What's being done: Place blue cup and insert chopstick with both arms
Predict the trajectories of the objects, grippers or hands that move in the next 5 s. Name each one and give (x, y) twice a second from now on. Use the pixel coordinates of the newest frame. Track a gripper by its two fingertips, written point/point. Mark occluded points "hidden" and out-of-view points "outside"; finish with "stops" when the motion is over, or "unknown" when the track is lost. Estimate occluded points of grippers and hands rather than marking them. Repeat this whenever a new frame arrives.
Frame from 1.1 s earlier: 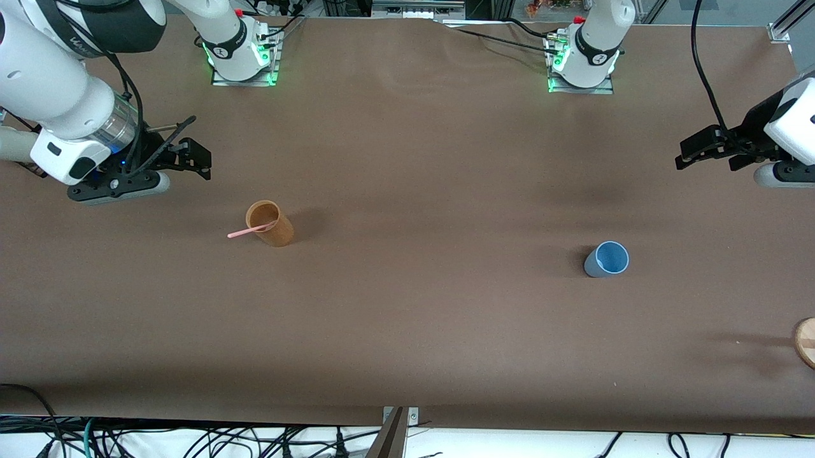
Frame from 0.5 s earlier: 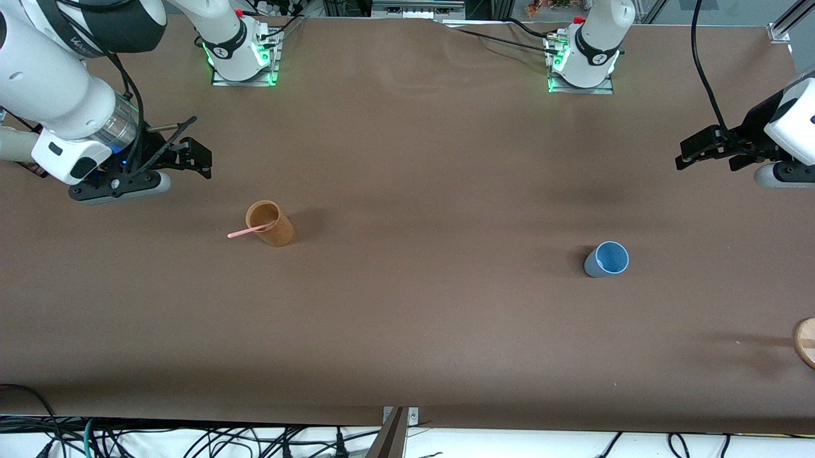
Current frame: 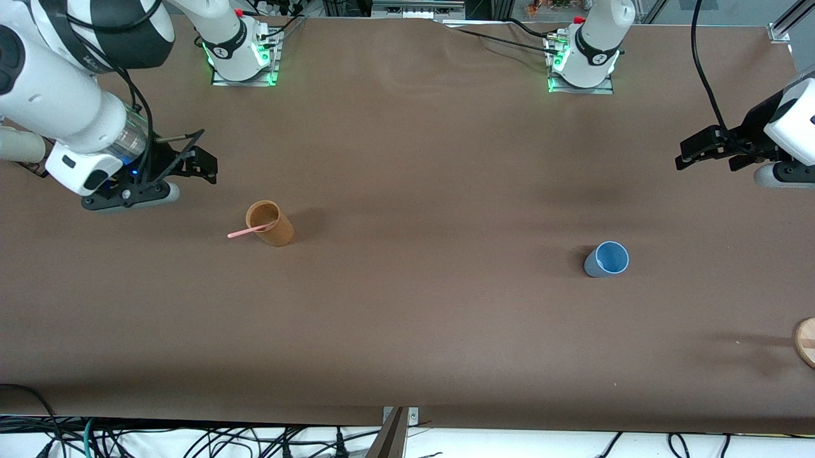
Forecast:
blue cup: (607, 260) (607, 260) (607, 260) (607, 260) (607, 260) (607, 260) (607, 260) (607, 260) (550, 248) (492, 235) (451, 228)
pink chopstick: (253, 230) (253, 230) (253, 230) (253, 230) (253, 230) (250, 224) (229, 201) (224, 184) (227, 184) (230, 185) (234, 187)
robot's left gripper: (679, 164)/(728, 165) (679, 164)/(728, 165) (674, 169)/(722, 170) (612, 217)/(654, 219) (585, 255)/(623, 258) (577, 257)/(614, 260) (575, 251)/(610, 254) (582, 254)/(600, 255) (585, 258)/(587, 258) (476, 238)/(478, 238) (423, 227)/(425, 227)
robot's right gripper: (166, 188)/(212, 181) (195, 218)/(237, 218) (224, 238)/(262, 241) (233, 233)/(263, 237) (243, 232)/(256, 233) (243, 228)/(247, 229) (218, 206)/(222, 206) (212, 187)/(217, 187) (218, 190)/(223, 190) stops

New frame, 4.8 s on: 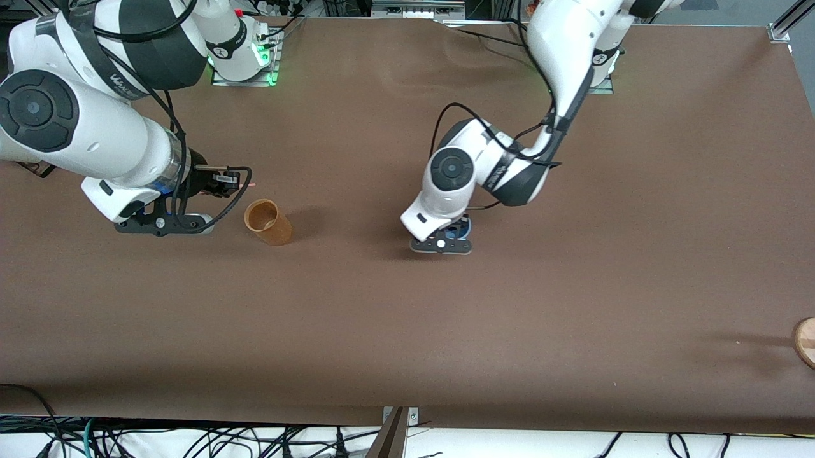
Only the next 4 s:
blue cup: (456, 228) (442, 230) hidden (437, 230) stops
pink chopstick: (232, 186) (237, 189) (262, 193) hidden (423, 200) (425, 209) (428, 221) (428, 232) (427, 235)
robot's left gripper: (434, 228)/(437, 228) (418, 231)/(427, 231) (406, 221)/(440, 218) (532, 214)/(577, 214) (688, 187)/(736, 186) (687, 168)/(737, 169) stops
robot's right gripper: (222, 192)/(226, 192) (228, 194)/(232, 194) (252, 200)/(257, 200) (347, 201)/(351, 201) (414, 202)/(417, 203) (421, 209)/(424, 210) (418, 216)/(422, 217) (407, 219)/(431, 226) (346, 215)/(386, 225)

